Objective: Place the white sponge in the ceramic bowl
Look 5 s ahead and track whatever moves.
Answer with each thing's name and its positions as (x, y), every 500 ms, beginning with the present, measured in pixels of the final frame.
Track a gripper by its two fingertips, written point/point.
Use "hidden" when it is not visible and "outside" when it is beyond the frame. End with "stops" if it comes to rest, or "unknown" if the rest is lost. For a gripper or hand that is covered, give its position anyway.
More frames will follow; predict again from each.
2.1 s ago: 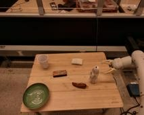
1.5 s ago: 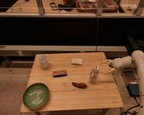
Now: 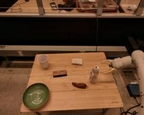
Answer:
robot's right gripper: (103, 73)/(101, 63) (101, 64)/(99, 52) (95, 58)/(92, 45) (88, 59)/(83, 47) (87, 55)/(82, 43) (82, 56)/(77, 45) (82, 56)/(77, 45) (79, 58)/(75, 47) (78, 59)/(74, 50) (78, 60)/(73, 52) (78, 62)/(74, 54)

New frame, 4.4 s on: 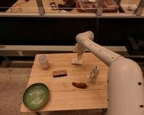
white sponge: (77, 62) (77, 62) (77, 62) (77, 62) (77, 62) (76, 62) (70, 55) (60, 51) (53, 57) (50, 64) (42, 79)
robot's right gripper: (78, 60)/(74, 51) (78, 62)/(74, 54) (78, 63)/(74, 55) (78, 64)/(74, 57) (77, 65)/(74, 59) (75, 61)/(74, 60) (70, 55)/(69, 54) (60, 51)/(60, 50) (54, 59)/(54, 58) (54, 61)/(53, 61) (44, 77)/(43, 76)

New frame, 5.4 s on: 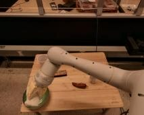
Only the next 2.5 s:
white sponge: (32, 102) (23, 96) (30, 90) (33, 98) (35, 97) (35, 98)
robot's right gripper: (34, 97)/(33, 97) (24, 93)/(23, 93) (31, 87)/(30, 86) (35, 95)/(30, 95) (43, 96)/(28, 93) (41, 94)/(23, 90)

